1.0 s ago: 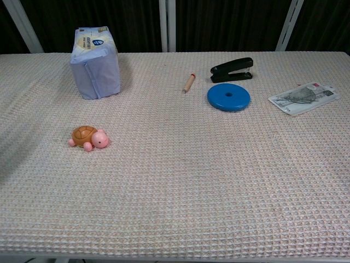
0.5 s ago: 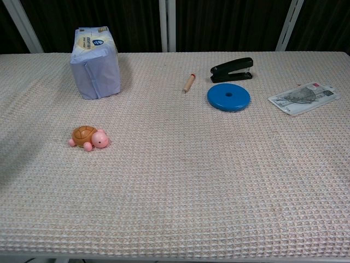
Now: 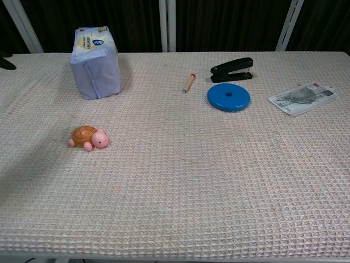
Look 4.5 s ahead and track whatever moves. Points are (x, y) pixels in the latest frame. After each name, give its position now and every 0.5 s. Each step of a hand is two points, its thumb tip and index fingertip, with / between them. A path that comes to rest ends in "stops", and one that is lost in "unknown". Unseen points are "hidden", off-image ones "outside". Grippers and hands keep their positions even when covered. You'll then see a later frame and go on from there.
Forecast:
pink toy turtle with brown shell: (89, 138) (89, 138) (89, 138) (89, 140) (90, 140) (90, 140) (90, 140) (86, 139) (78, 140) (78, 140)
five-fingered robot hand: (0, 107)/(15, 68) (71, 136)/(96, 103) (75, 144)/(93, 122) (79, 144)/(87, 130) (82, 143)/(86, 132) (79, 143)/(92, 124) (83, 143)/(89, 129) (81, 143)/(86, 126) (64, 142)/(89, 103) outside

